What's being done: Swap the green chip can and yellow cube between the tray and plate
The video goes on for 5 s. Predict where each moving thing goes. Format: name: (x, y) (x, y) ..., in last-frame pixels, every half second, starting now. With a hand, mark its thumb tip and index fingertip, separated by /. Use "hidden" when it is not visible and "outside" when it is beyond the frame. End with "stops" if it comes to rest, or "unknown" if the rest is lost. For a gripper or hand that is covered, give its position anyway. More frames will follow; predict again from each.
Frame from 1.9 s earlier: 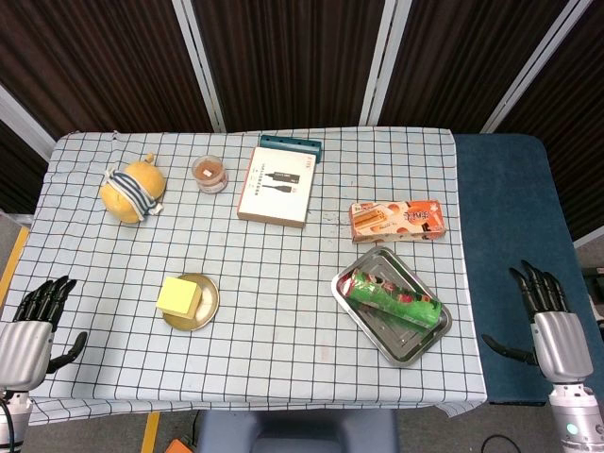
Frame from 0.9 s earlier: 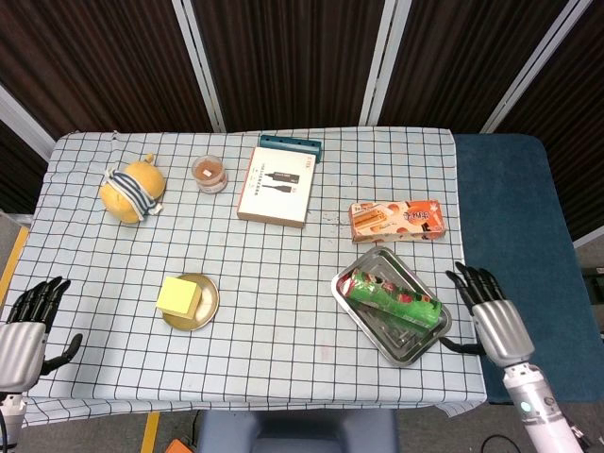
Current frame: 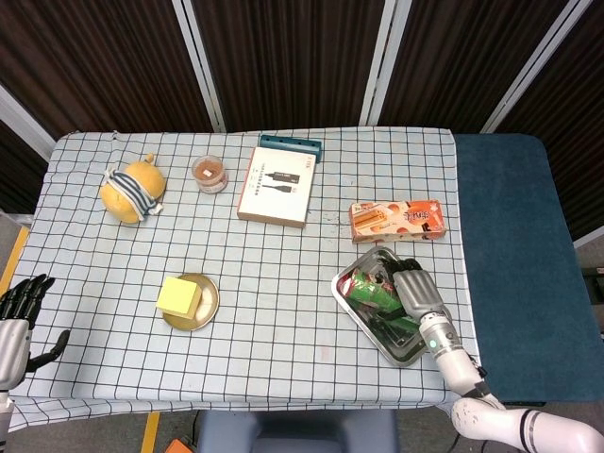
green chip can: (390, 298) (388, 290) (339, 267) (303, 254) (278, 254) (272, 257) stops
left robot hand: (68, 330)/(54, 278) (67, 331)/(55, 279) (66, 331)/(55, 280) (65, 330)/(52, 280) (64, 331)/(52, 280) (67, 331)/(57, 281) (86, 336)/(78, 283) (131, 331)/(135, 279) (169, 325)/(183, 276) (180, 320)/(196, 274) (178, 315)/(190, 272)
right robot hand: (379, 314)/(381, 260) (379, 301)/(375, 266) (324, 283)/(323, 247) (289, 270)/(284, 234) (269, 273)/(256, 234) (284, 274)/(266, 218) (405, 297)/(408, 233) (472, 309)/(503, 244) (498, 314)/(545, 249) (499, 316)/(547, 251) (494, 318)/(539, 253)

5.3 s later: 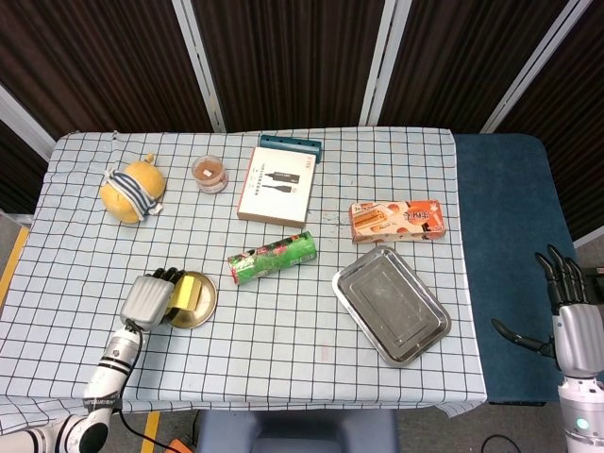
green chip can: (272, 258) (272, 258) (272, 258) (272, 258) (272, 258) (272, 258) (272, 258) (272, 258) (265, 252) (255, 255) (255, 255)
yellow cube: (180, 292) (228, 311) (276, 329) (297, 333) stops
left robot hand: (176, 310)/(185, 272) (219, 329)/(235, 290) (265, 346)/(285, 308) (287, 355)/(310, 315) (280, 341)/(307, 296) (281, 311)/(306, 265) (308, 302)/(331, 258) (296, 286)/(315, 246) (279, 272)/(295, 234) (268, 271)/(280, 228) (267, 270)/(282, 226)
right robot hand: (492, 320)/(535, 254) (493, 319)/(538, 253) (494, 320)/(539, 253) (497, 320)/(542, 253) (499, 319)/(545, 251) (499, 323)/(545, 253) (504, 327)/(550, 256) (509, 327)/(556, 256) (504, 327)/(550, 256) (499, 329)/(542, 258) (497, 330)/(538, 258)

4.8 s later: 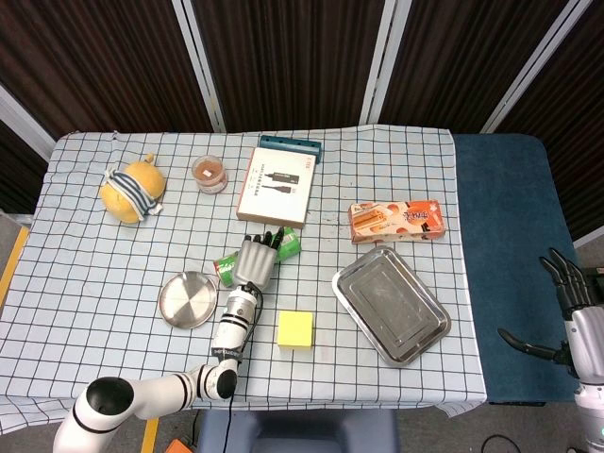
green chip can: (257, 257) (253, 252) (187, 283) (181, 296) (182, 299) (185, 310) stops
left robot hand: (270, 272)/(283, 228) (262, 268)/(280, 223) (199, 296)/(211, 250) (193, 308)/(206, 265) (190, 317)/(201, 277) (171, 303)/(178, 253) (108, 324)/(112, 283) (99, 328)/(103, 287) (93, 328)/(97, 288) stops
right robot hand: (498, 329)/(540, 258) (495, 330)/(535, 259) (490, 332)/(528, 260) (491, 331)/(528, 260) (489, 332)/(526, 260) (484, 332)/(517, 260) (439, 337)/(452, 264) (352, 354)/(333, 287) (313, 364)/(290, 301) (301, 358)/(283, 302) (298, 350)/(286, 302)

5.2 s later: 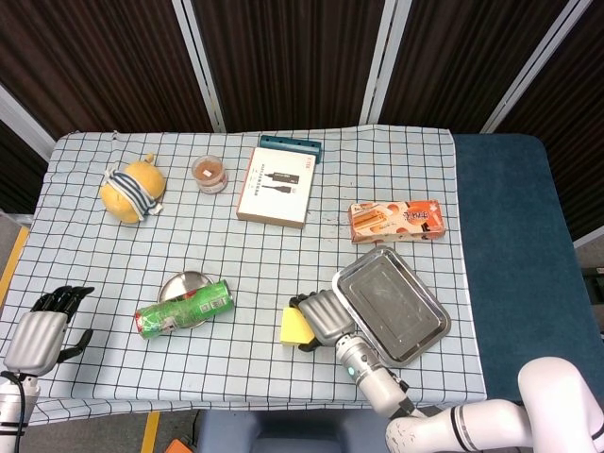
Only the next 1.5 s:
yellow cube: (298, 327) (347, 301) (383, 294) (393, 297)
right robot hand: (299, 347)/(290, 302) (347, 323)/(344, 278) (384, 316)/(386, 265) (405, 316)/(409, 254)

